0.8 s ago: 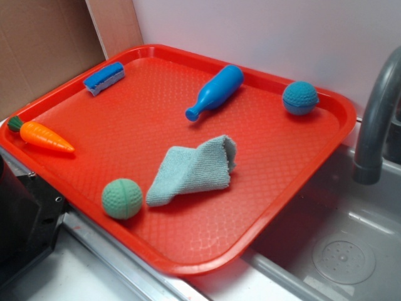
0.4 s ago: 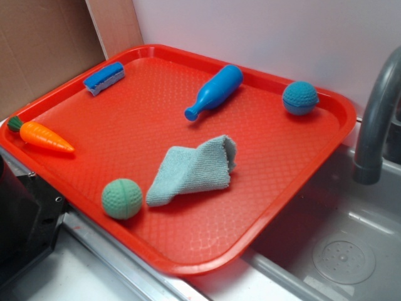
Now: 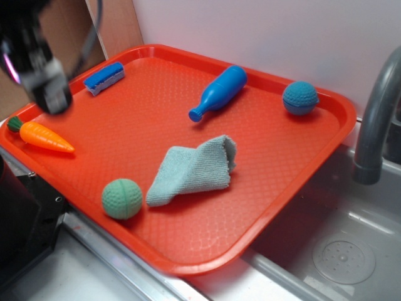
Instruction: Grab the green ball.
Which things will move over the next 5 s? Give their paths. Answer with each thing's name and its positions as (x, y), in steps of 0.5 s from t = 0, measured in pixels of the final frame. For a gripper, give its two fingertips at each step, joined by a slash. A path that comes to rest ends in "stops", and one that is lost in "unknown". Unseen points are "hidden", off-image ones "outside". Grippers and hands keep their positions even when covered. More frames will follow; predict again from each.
green dimpled ball: (122, 199) (126, 198) (130, 197) (129, 195) (125, 192) (129, 199) (133, 200) (124, 182) (119, 190) (119, 195) (123, 201)
robot's right gripper: (34, 83)/(58, 106) (87, 176)/(108, 208) (125, 182)/(138, 217) (79, 104)/(100, 134) (83, 113)/(105, 142) (119, 180)/(139, 211) (130, 194)/(146, 218) (99, 104)/(109, 111) (65, 63)/(76, 69) (94, 133)/(117, 156) (108, 168)/(131, 196)

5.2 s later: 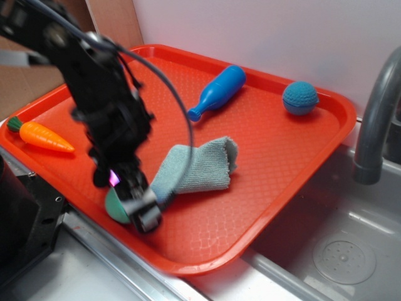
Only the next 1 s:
green dimpled ball: (125, 204) (114, 199) (71, 101)
robot's right gripper: (126, 188)/(147, 218) (136, 204)/(151, 227) (89, 105)/(105, 117)

